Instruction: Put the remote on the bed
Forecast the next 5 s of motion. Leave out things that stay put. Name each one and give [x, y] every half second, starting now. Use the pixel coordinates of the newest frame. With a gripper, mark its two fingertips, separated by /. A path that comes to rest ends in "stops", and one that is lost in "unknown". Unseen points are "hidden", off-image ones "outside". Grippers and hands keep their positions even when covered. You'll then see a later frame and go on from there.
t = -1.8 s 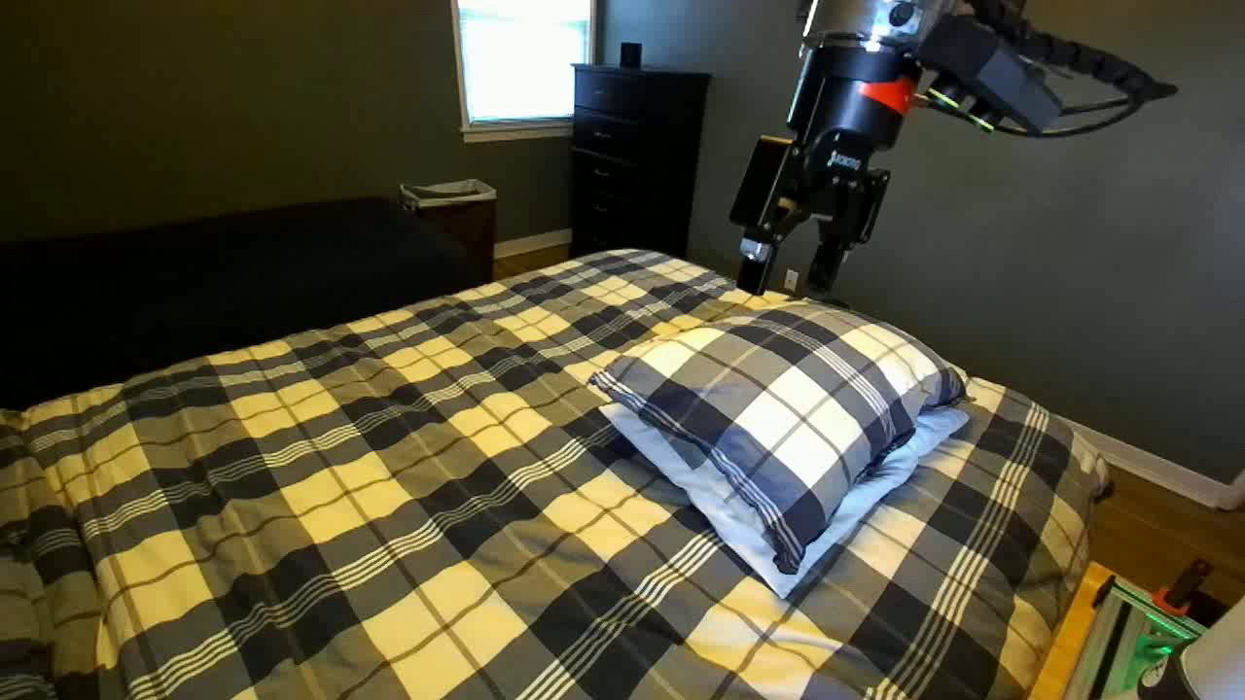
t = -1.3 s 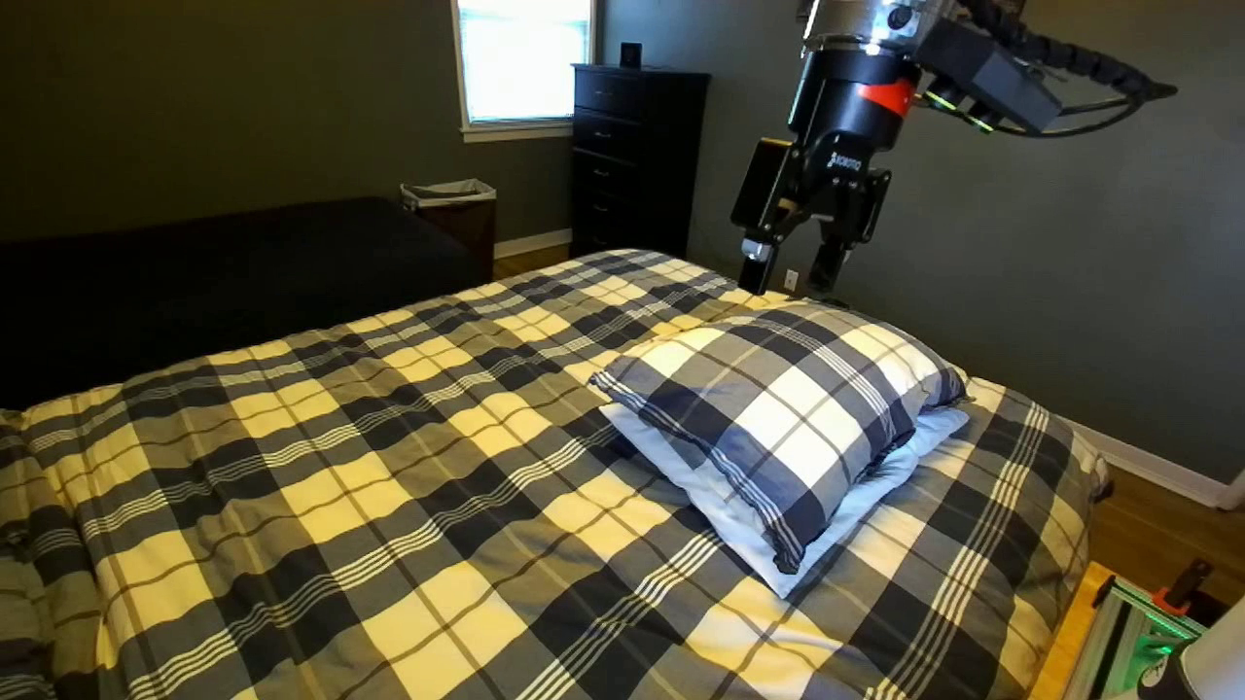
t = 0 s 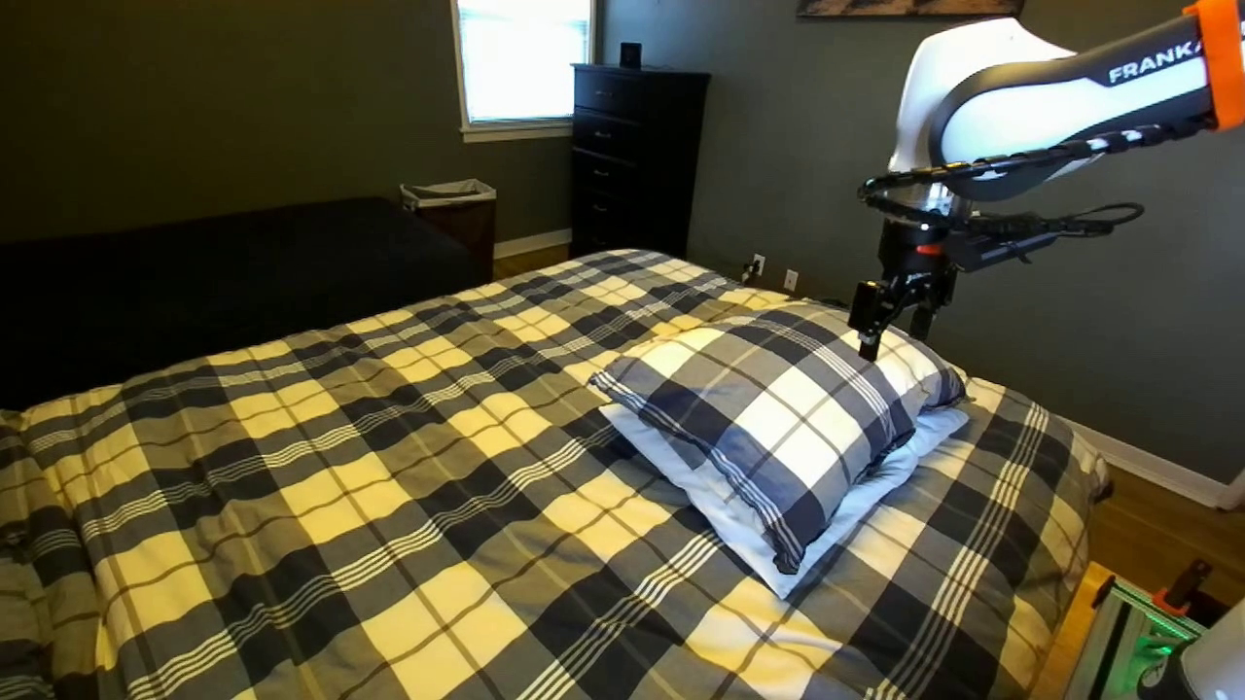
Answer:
gripper: [916, 338]/[870, 357] [914, 339]/[871, 361] [929, 366]/[910, 396] [942, 386]/[932, 418] [987, 413]/[972, 440] [989, 440]/[968, 465] [958, 455]/[930, 475] [931, 455]/[902, 473] [925, 454]/[898, 474] [897, 455]/[873, 477] [882, 454]/[860, 476]

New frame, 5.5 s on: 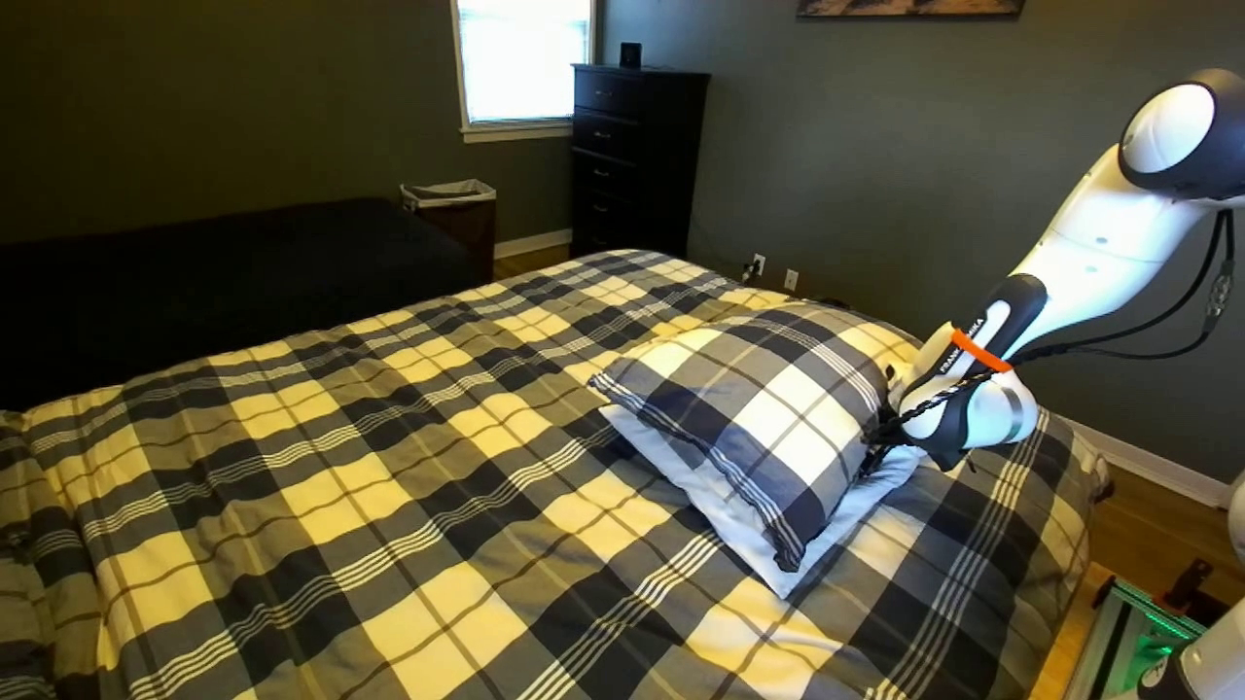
black remote control: hidden hidden hidden [883, 453] [901, 460] [913, 479] [923, 501] [935, 485] [948, 463] [959, 458] [969, 461]
gripper: [871, 460]/[857, 473] [873, 460]/[859, 473] [905, 467]/[889, 479] [932, 475]/[914, 486] [959, 479]/[942, 489] [979, 480]/[967, 491] [973, 480]/[963, 492] [974, 468]/[954, 477] [985, 448]/[956, 451] [1005, 451]/[970, 448] [1003, 451]/[967, 445]

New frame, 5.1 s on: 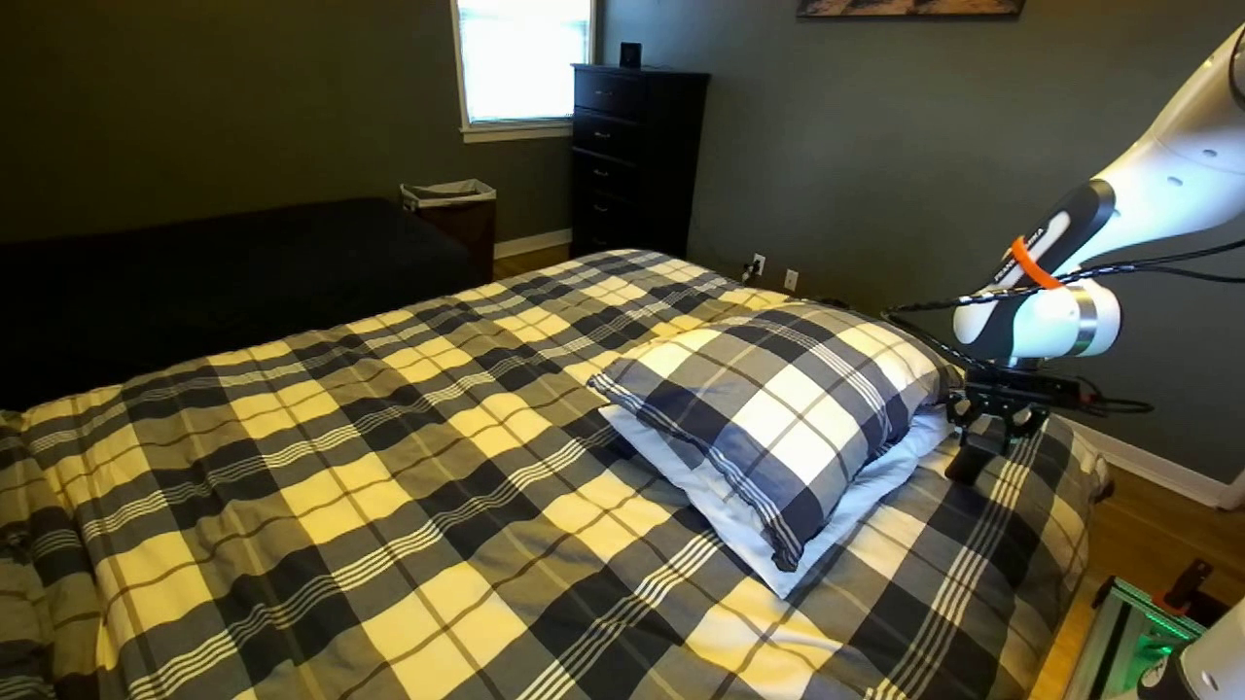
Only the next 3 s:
black remote control: [971, 461] [954, 477] [938, 494] stops
gripper: [1000, 451]/[964, 444] [986, 451]/[941, 443] [993, 441]/[935, 430] [1001, 406]/[944, 394] [990, 362]/[938, 361] [972, 356]/[933, 367] [977, 358]/[953, 375]

